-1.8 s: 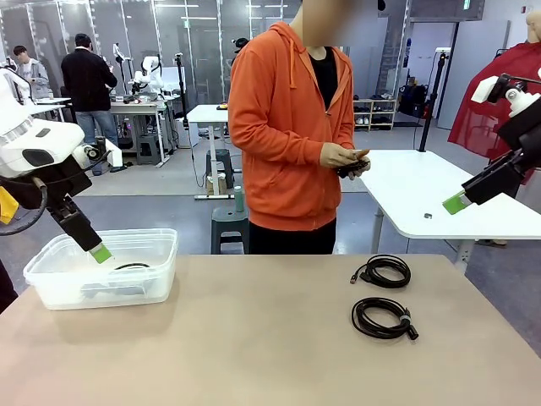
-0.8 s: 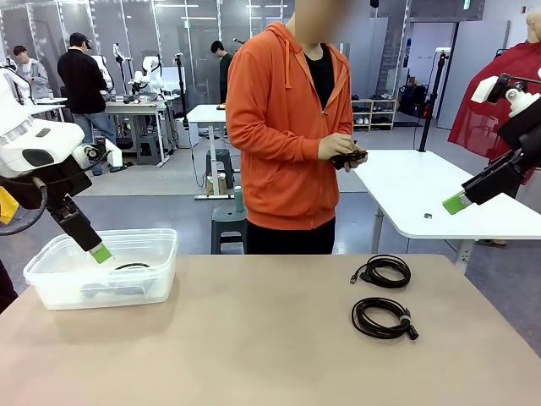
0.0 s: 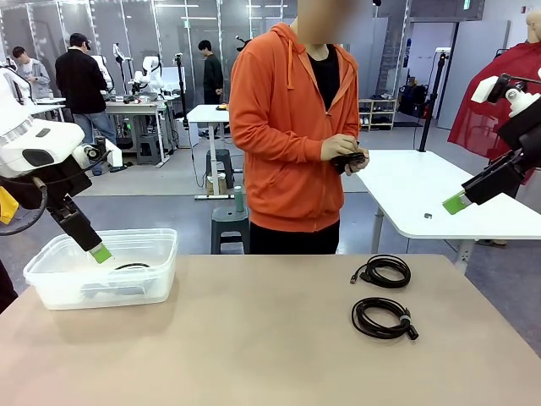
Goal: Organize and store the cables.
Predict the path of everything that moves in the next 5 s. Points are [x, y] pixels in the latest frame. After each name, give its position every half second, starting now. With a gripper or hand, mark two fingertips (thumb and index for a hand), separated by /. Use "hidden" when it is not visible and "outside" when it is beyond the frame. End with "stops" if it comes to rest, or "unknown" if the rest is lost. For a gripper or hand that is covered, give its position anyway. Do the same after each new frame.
coiled black power cord: [347, 161] [347, 161] [349, 159] [349, 157] [349, 150] [352, 139] [352, 135] [348, 137] [345, 137] [346, 135] [349, 131]
hand on the left: [353, 141]/[357, 150] [358, 141]/[364, 154] [360, 143]/[364, 148] [359, 139]/[362, 144] [357, 132]/[359, 136] [353, 117]/[357, 122] [351, 110]/[356, 115] [350, 112]/[354, 112] [349, 114]/[354, 110] [351, 111]/[356, 112] [351, 106]/[354, 109]
hand on the right: [361, 151]/[365, 162] [364, 151]/[366, 162] [364, 146]/[364, 156] [362, 142]/[362, 150] [360, 132]/[358, 140] [357, 115]/[356, 126] [354, 108]/[355, 117] [353, 113]/[352, 122] [352, 116]/[350, 126] [355, 109]/[353, 119] [355, 103]/[353, 112]

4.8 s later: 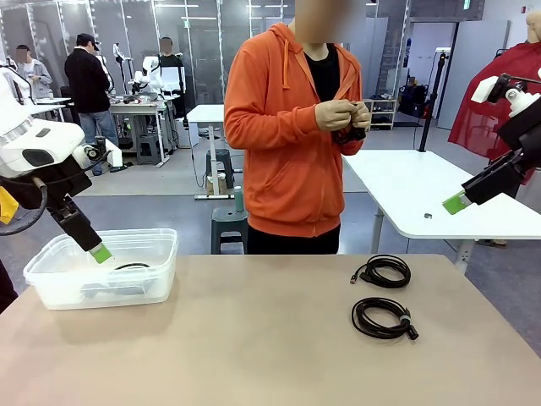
coiled black power cord: [348, 131] [349, 131] [352, 145] [351, 155] [347, 162] [347, 168] [327, 171] [308, 189] [292, 206] [287, 225] [270, 269]
hand on the left: [352, 105]/[355, 107] [350, 107]/[353, 112] [349, 135]/[351, 140] [350, 143]/[355, 148] [352, 148]/[359, 152] [347, 162]/[351, 167] [328, 164]/[330, 170] [311, 188]/[310, 196] [293, 207]/[292, 218] [277, 214]/[277, 233] [263, 257]/[256, 269]
hand on the right: [354, 103]/[353, 113] [356, 102]/[353, 110] [352, 128]/[357, 134] [354, 138]/[362, 150] [354, 145]/[357, 158] [352, 161]/[353, 172] [339, 166]/[336, 172] [318, 184]/[322, 192] [303, 201]/[309, 210] [313, 213]/[308, 221] [322, 218]/[320, 225]

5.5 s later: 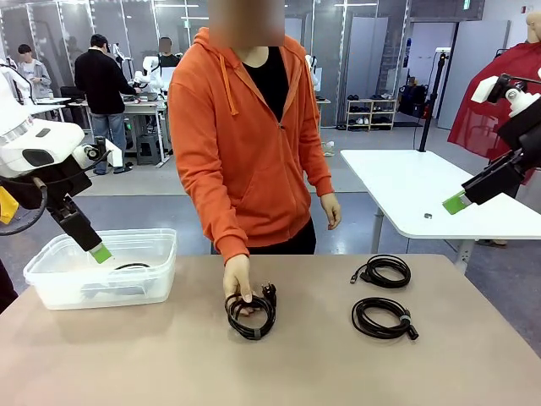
coiled black USB cable: [385, 271] [385, 271] [385, 271] [385, 271] [385, 271] [385, 271] [385, 271] [383, 268] [359, 252] [314, 216] [298, 176]
hand on the left: [249, 299]/[235, 305] [247, 282]/[236, 286] [246, 264]/[238, 269] [246, 253]/[239, 261] [268, 253]/[262, 260] [258, 244]/[254, 251] [269, 233]/[265, 240] [266, 230]/[261, 236] [242, 238]/[238, 245] [241, 230]/[238, 237] [275, 180]/[274, 190]
hand on the right: [330, 223]/[332, 228] [330, 227]/[332, 233] [344, 228]/[345, 235] [355, 228]/[355, 235] [350, 228]/[351, 236] [358, 241]/[360, 249] [369, 252]/[379, 262] [370, 256]/[379, 262] [342, 236]/[352, 245] [308, 204]/[316, 209] [301, 165]/[302, 174]
robot's left gripper: [104, 258]/[90, 236] [104, 258]/[90, 236] [104, 258]/[90, 236] [105, 259]/[90, 236] [126, 259]/[116, 233] [173, 276]/[171, 245] [208, 280]/[207, 249] [240, 274]/[234, 248] [250, 269]/[244, 242] [251, 273]/[246, 247] [258, 305]/[255, 278]

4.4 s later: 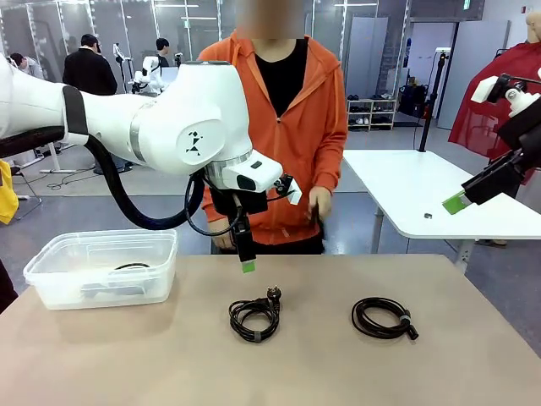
coiled black power cord: [255, 317] [255, 317] [255, 317] [255, 317] [255, 317] [255, 317] [255, 318] [256, 316] [260, 288] [258, 278] [249, 244]
coiled black USB cable: [318, 225] [297, 179] [303, 161] [313, 163] [321, 166] [320, 172] [316, 172] [314, 173] [308, 173] [310, 181] [312, 177]
hand on the left: [233, 241]/[230, 248] [270, 185]/[269, 194] [291, 157]/[296, 175] [304, 157]/[303, 174] [315, 159]/[311, 174] [312, 166]/[320, 178] [313, 167]/[317, 178] [315, 169]/[317, 178] [298, 173]/[296, 184] [299, 177]/[300, 187] [303, 173]/[307, 182]
hand on the right: [311, 212]/[320, 217] [298, 168]/[301, 175] [317, 153]/[308, 171] [327, 153]/[318, 171] [334, 154]/[326, 173] [325, 165]/[325, 182] [325, 170]/[319, 182] [326, 175]/[316, 185] [326, 167]/[316, 180] [326, 176]/[320, 189] [327, 173]/[319, 184]
robot's left gripper: [249, 270]/[244, 244] [258, 299]/[255, 273] [257, 318]/[254, 292] [257, 337]/[254, 309] [260, 351]/[257, 323] [258, 343]/[258, 343] [258, 346]/[258, 339] [260, 342]/[260, 336] [261, 300]/[261, 295] [259, 291]/[260, 286] [258, 290]/[258, 285]

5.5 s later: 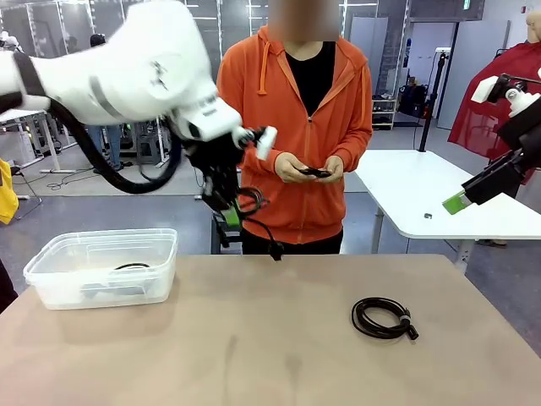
coiled black power cord: [239, 210] [174, 175] [109, 174] [86, 193] [85, 220] [87, 248] [93, 264] [95, 276] stops
hand on the left: [307, 168]/[314, 178] [310, 165]/[314, 176] [312, 166]/[310, 177] [309, 169]/[310, 179] [307, 170]/[309, 180] [307, 172]/[309, 182] [313, 174]/[316, 183] [313, 174]/[322, 179] [314, 172]/[324, 175] [313, 166]/[318, 175] [312, 154]/[316, 162]
hand on the right: [328, 170]/[319, 179] [324, 167]/[318, 176] [320, 166]/[316, 174] [321, 171]/[315, 177] [322, 174]/[316, 181] [321, 176]/[317, 184] [323, 178]/[319, 185] [326, 176]/[320, 184] [323, 171]/[320, 180] [318, 164]/[318, 175] [320, 154]/[319, 163]
robot's left gripper: [236, 224]/[238, 219] [166, 181]/[169, 176] [101, 184]/[102, 179] [83, 204]/[84, 200] [84, 233]/[84, 230] [88, 258]/[87, 254] [92, 270]/[91, 264] [86, 272]/[85, 258] [81, 265]/[81, 248] stops

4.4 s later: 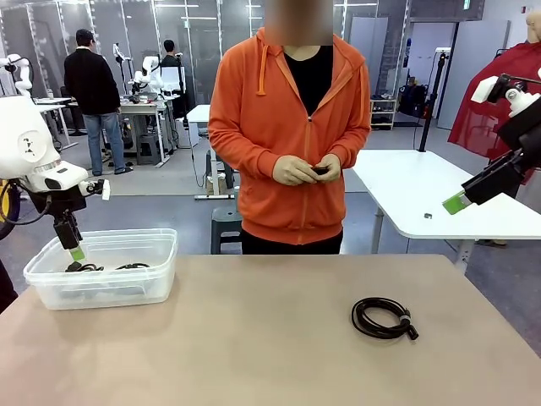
coiled black USB cable: [314, 172] [312, 164] [311, 157] [312, 158] [314, 159] [317, 162] [351, 167] [366, 166] [381, 165] [385, 166] [345, 177]
hand on the left: [313, 168]/[319, 178] [312, 157]/[317, 164] [312, 148]/[316, 154] [315, 150]/[319, 156] [318, 153]/[321, 158] [311, 162]/[310, 172] [352, 173]/[348, 180] [375, 185]/[374, 191] [398, 196]/[399, 201] [407, 202]/[409, 207] [357, 186]/[358, 192]
hand on the right: [318, 166]/[318, 178] [320, 156]/[319, 165] [321, 148]/[319, 156] [320, 150]/[318, 159] [320, 152]/[317, 162] [325, 155]/[322, 167] [351, 157]/[358, 165] [365, 158]/[373, 162] [380, 159]/[388, 158] [385, 161]/[392, 158] [351, 167]/[353, 170]
robot's left gripper: [79, 259]/[79, 242] [80, 261]/[80, 244] [80, 261]/[80, 244] [80, 261]/[80, 244] [84, 244]/[83, 227] [80, 243]/[74, 224] [94, 256]/[83, 233] [93, 271]/[84, 244] [94, 274]/[90, 245] stops

